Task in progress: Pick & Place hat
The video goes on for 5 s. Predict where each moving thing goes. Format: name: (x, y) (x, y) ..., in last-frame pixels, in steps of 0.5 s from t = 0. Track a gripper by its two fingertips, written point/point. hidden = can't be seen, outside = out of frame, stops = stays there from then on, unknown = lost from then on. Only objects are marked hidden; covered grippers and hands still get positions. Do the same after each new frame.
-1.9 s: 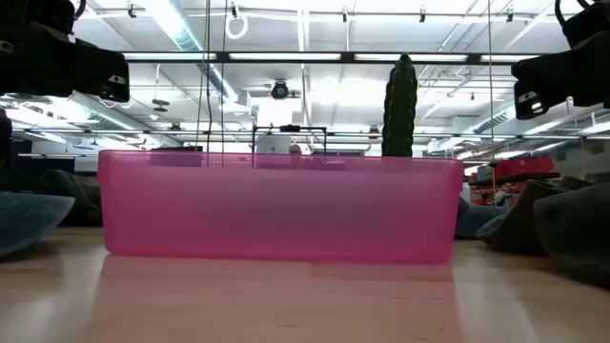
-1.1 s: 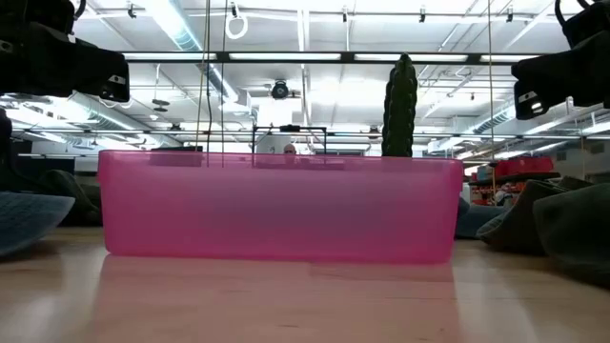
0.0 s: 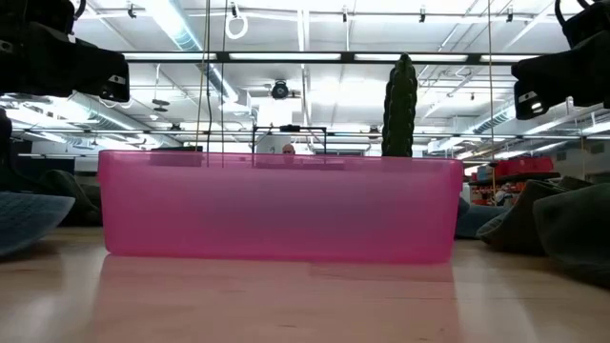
robot's right gripper: (519, 67)/(514, 70) (519, 67)/(514, 70) (519, 67)/(514, 70) (520, 28)/(515, 33) outside outside outside (452, 90)/(450, 91) (449, 152)/(439, 151) (459, 203)/(436, 198) (466, 224)/(452, 221)

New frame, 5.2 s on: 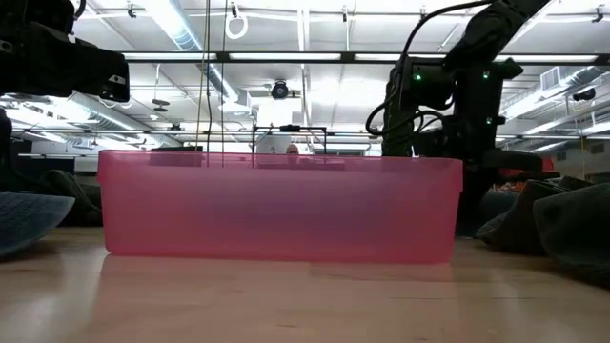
blue denim hat: (465, 212) (476, 172) (393, 118) (345, 120) (303, 124) hidden hidden hidden hidden hidden hidden
robot's right gripper: (459, 219)/(458, 219) (454, 176)/(454, 176) (382, 114)/(382, 114) (337, 119)/(336, 119) (304, 124)/(303, 124) (301, 170)/(301, 170) (306, 177)/(301, 173) (314, 141)/(307, 141) (374, 53)/(365, 66) (440, 7)/(429, 25) (493, 12)/(473, 32)

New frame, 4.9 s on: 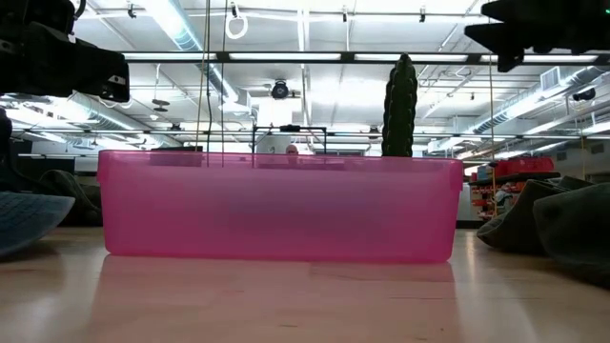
blue denim hat: (15, 223) (15, 223) (15, 223) (15, 223) (15, 223) (15, 223) (15, 223) (15, 223) (10, 222) (7, 178) (67, 114)
robot's left gripper: (123, 63)/(120, 61) (125, 35)/(122, 32) (126, 39)/(122, 36) (138, 23)/(134, 20) outside outside outside outside outside outside (65, 66)/(65, 66)
robot's right gripper: (483, 10)/(465, 30) (515, 7)/(493, 26) (512, 55)/(488, 67) (510, 71)/(486, 83) stops

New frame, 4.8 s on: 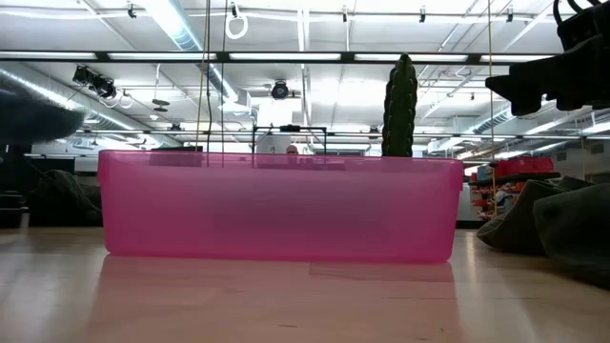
blue denim hat: (15, 112) (146, 117) (257, 121) (287, 137) hidden hidden hidden hidden hidden hidden hidden
robot's left gripper: outside (185, 84)/(185, 84) (279, 97)/(279, 97) (294, 119)/(294, 119) (319, 157)/(318, 157) (328, 139)/(306, 150) (274, 55)/(265, 61) (196, 51)/(193, 50) (157, 108)/(157, 114) (131, 147)/(135, 152) (132, 153)/(139, 156)

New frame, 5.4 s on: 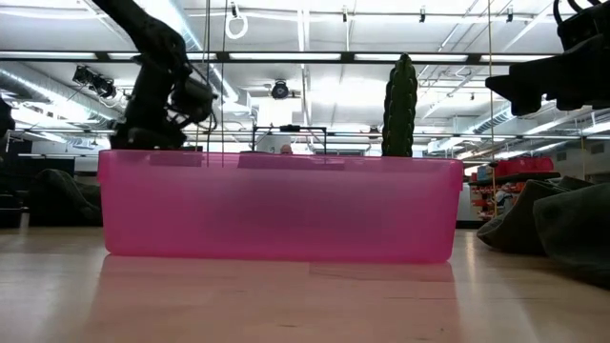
dark green hat: (84, 201) (84, 201) (84, 201) (84, 201) (83, 202) (82, 202) (127, 168) (176, 127) (236, 80) (285, 131) (279, 187)
robot's left gripper: (116, 175)/(121, 179) (103, 192)/(108, 198) (106, 187)/(110, 193) (121, 187)/(127, 193) (117, 200)/(123, 206) (106, 199)/(106, 199) (135, 158)/(135, 158) (182, 109)/(182, 109) (236, 43)/(235, 43) (286, 108)/(286, 108) (276, 162)/(276, 162)

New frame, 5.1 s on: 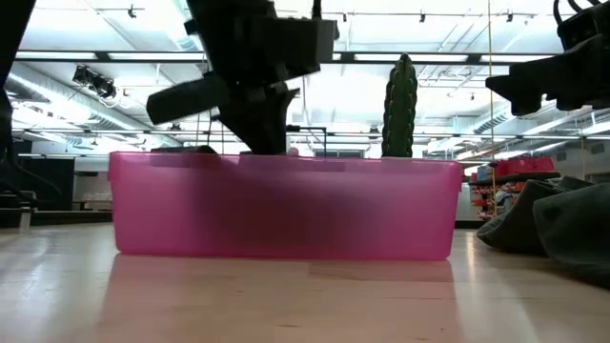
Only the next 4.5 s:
dark green hat: (278, 198) (273, 206) stops
robot's left gripper: (278, 165)/(277, 166) (284, 152)/(268, 162) (287, 103)/(269, 110) (256, 52)/(231, 46) (235, 92)/(220, 86) (212, 106)/(204, 98) (193, 107)/(184, 100) (183, 103)/(173, 96) (180, 93)/(170, 85) (170, 91)/(159, 83)
robot's right gripper: (510, 71)/(486, 83) (510, 71)/(486, 83) (510, 71)/(486, 83) (510, 70)/(486, 81) (511, 49)/(487, 66) (511, 29)/(487, 52) (519, 6)/(492, 32) outside outside outside

